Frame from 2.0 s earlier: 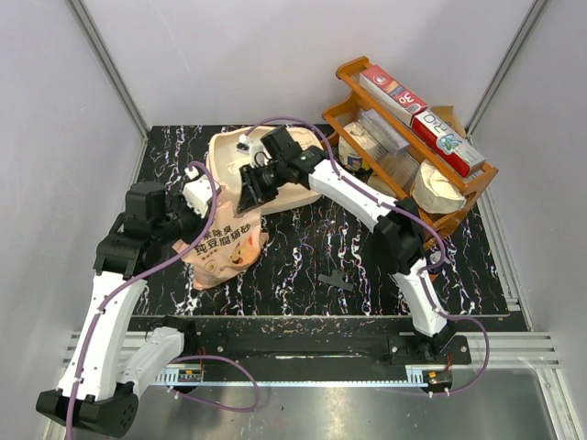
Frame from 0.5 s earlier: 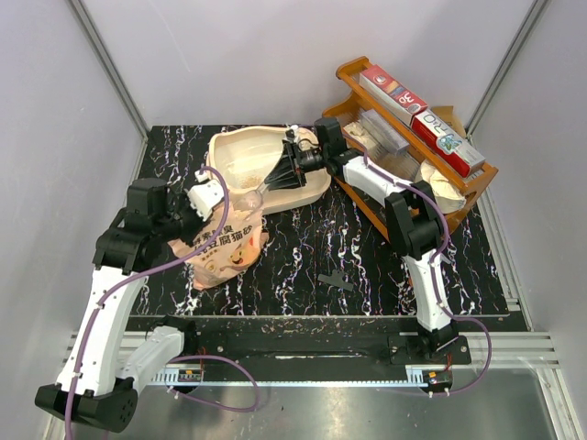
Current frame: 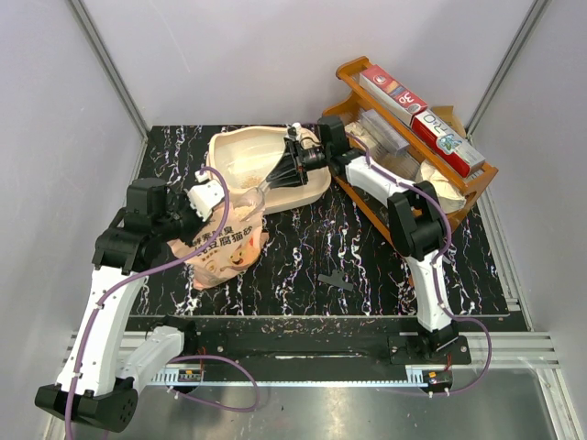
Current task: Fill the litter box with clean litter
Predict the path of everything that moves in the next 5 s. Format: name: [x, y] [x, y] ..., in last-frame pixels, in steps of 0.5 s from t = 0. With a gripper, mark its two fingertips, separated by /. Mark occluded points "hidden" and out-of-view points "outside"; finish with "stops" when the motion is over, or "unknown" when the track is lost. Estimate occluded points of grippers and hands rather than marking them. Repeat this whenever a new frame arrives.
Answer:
clear plastic scoop: [253, 198] [266, 185] [260, 165] [263, 148] [271, 148] [281, 145] [271, 156] [253, 187] [248, 203] [245, 208] [243, 212]
robot's right gripper: [268, 181]/[270, 185] [284, 169]/[286, 174] [283, 162]/[285, 167] [278, 125]/[280, 128] [281, 134]/[286, 133] [287, 149]/[292, 145] [273, 138]/[276, 133] [264, 183]/[265, 178] [247, 204]/[251, 199] [250, 207]/[255, 203] [242, 214]/[247, 210]

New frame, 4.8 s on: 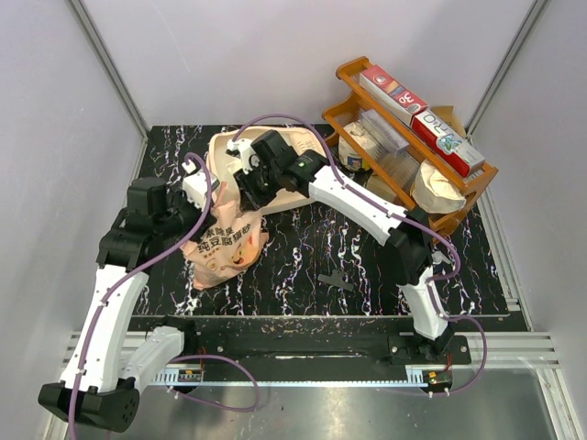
clear plastic scoop: [244, 210] [240, 215] [240, 215] [247, 207] [258, 203] [261, 203] [261, 203] [271, 193] [271, 185] [269, 175] [266, 162]
robot's right gripper: [244, 211]/[249, 207] [242, 214]/[245, 211] [243, 213]/[246, 213] [253, 205]/[255, 206] [267, 187]/[270, 189] [273, 185]/[275, 188] [275, 181]/[277, 186] [288, 171]/[290, 175] [288, 167]/[289, 172] [286, 154]/[287, 159] [282, 144]/[284, 148]

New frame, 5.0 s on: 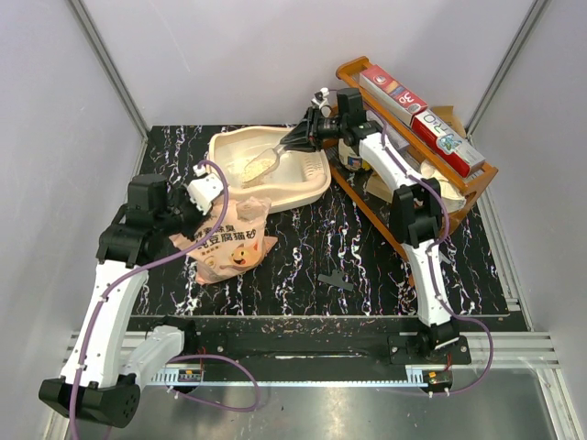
clear plastic scoop: [266, 161] [276, 155] [291, 148] [269, 154] [263, 178] [258, 204] [252, 212] [245, 215] [242, 213] [254, 203] [256, 202]
robot's right gripper: [282, 143]/[284, 147] [282, 139]/[287, 140] [286, 140]/[291, 137] [277, 143]/[279, 137] [266, 187]/[266, 181] [257, 199]/[261, 196] [252, 213]/[257, 210] [242, 218]/[247, 217] [247, 201]/[249, 204] [264, 190]/[266, 194] [270, 178]/[272, 182]

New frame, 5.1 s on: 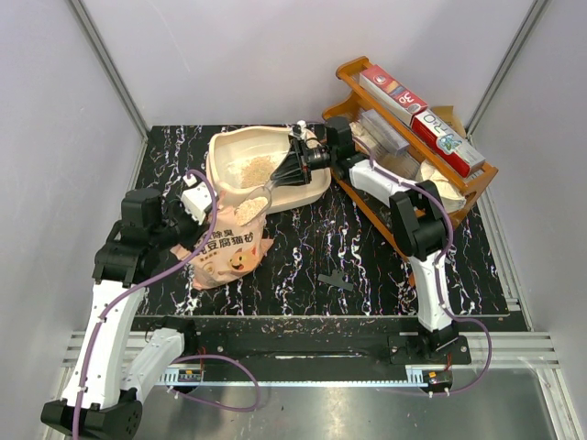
clear plastic scoop: [257, 202] [261, 199] [263, 187] [261, 164] [274, 159] [288, 154] [281, 141] [255, 183] [249, 201] [244, 211] [241, 217]
robot's right gripper: [271, 180]/[272, 184] [274, 179]/[275, 183] [278, 164]/[279, 169] [277, 145]/[278, 149] [283, 137]/[287, 140] [287, 145]/[292, 143] [285, 126]/[289, 121] [262, 172]/[263, 167] [241, 207]/[242, 202] [247, 207]/[252, 204] [241, 219]/[247, 216]

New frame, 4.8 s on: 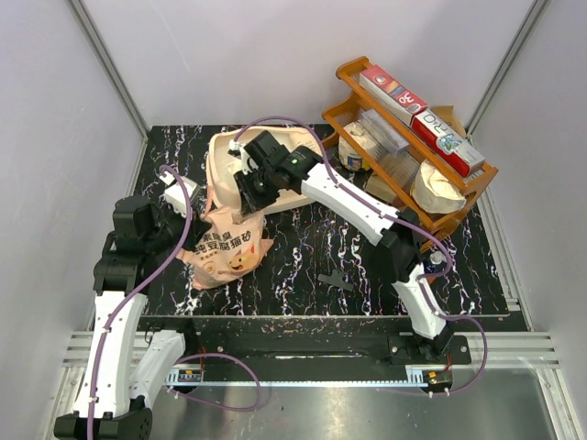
clear plastic scoop: [242, 214] [237, 220] [237, 219] [243, 212] [246, 210] [249, 207] [256, 196] [261, 175] [263, 157] [276, 152] [278, 136]
robot's left gripper: [210, 222]/[211, 222] [213, 223]/[213, 223] [209, 226]/[209, 226] [204, 230]/[204, 230] stops
robot's right gripper: [245, 214]/[251, 212] [232, 222]/[237, 221] [226, 220]/[230, 221] [249, 200]/[252, 204] [256, 191]/[258, 195] [264, 185]/[265, 190] [275, 177]/[276, 182] [275, 151]/[276, 156] [278, 145]/[281, 149] [283, 138]/[288, 138] [279, 130]/[285, 126]

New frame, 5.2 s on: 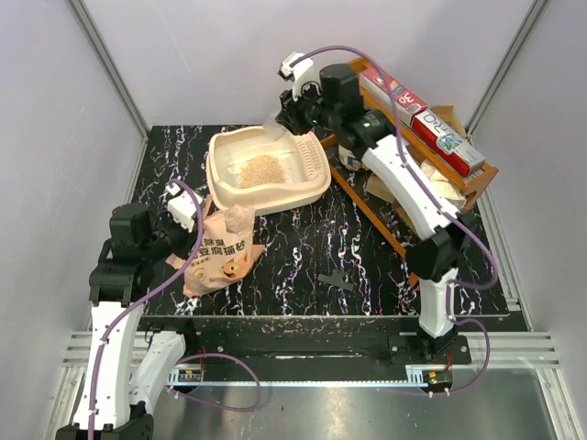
clear plastic scoop: [277, 125] [250, 180] [240, 207] [245, 208] [241, 213] [231, 223] [229, 220] [244, 207] [246, 205] [256, 193] [253, 166]
robot's right gripper: [277, 120]/[282, 115] [260, 173]/[260, 168] [237, 201]/[238, 197] [248, 196]/[253, 193] [243, 211]/[249, 209] [232, 223]/[237, 223] [236, 213]/[239, 216] [255, 196]/[257, 200] [257, 187]/[258, 190] [272, 172]/[273, 176] [272, 146]/[273, 150]

